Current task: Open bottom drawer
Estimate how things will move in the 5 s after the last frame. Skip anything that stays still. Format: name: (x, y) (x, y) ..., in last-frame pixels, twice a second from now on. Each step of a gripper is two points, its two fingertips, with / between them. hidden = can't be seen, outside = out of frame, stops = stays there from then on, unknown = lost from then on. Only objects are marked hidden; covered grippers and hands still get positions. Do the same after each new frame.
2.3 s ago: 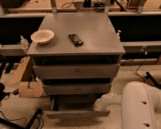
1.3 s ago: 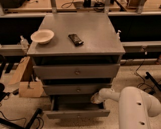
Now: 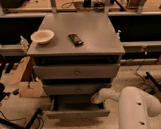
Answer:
white robot gripper with yellow fingers: (92, 102)/(91, 100) (92, 104)/(91, 102) (91, 106)/(91, 105) (91, 108)/(91, 106) (91, 108)/(91, 107) (91, 109)/(91, 107) (91, 109)/(91, 107) (92, 110)/(91, 109) stops

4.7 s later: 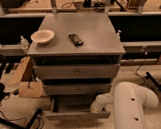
gray drawer with round knob: (78, 108) (78, 108) (78, 108) (78, 109) (78, 111) stops
white robot gripper with yellow fingers: (92, 111)/(91, 109) (92, 111)/(91, 109) (92, 111)/(91, 109) (92, 113)/(91, 107) (93, 118)/(89, 101) (94, 115)/(91, 101) (95, 113)/(92, 101) (95, 109)/(94, 105) (95, 109)/(94, 107) (95, 110)/(94, 109) (95, 114)/(94, 112)

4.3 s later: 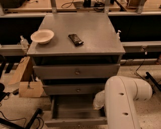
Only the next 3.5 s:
white robot gripper with yellow fingers: (95, 109)/(94, 107) (95, 113)/(94, 111) (95, 117)/(94, 115) (94, 119)/(94, 118) (94, 119)/(94, 118) (94, 120)/(93, 116) (94, 120)/(93, 112) (94, 120)/(92, 107)

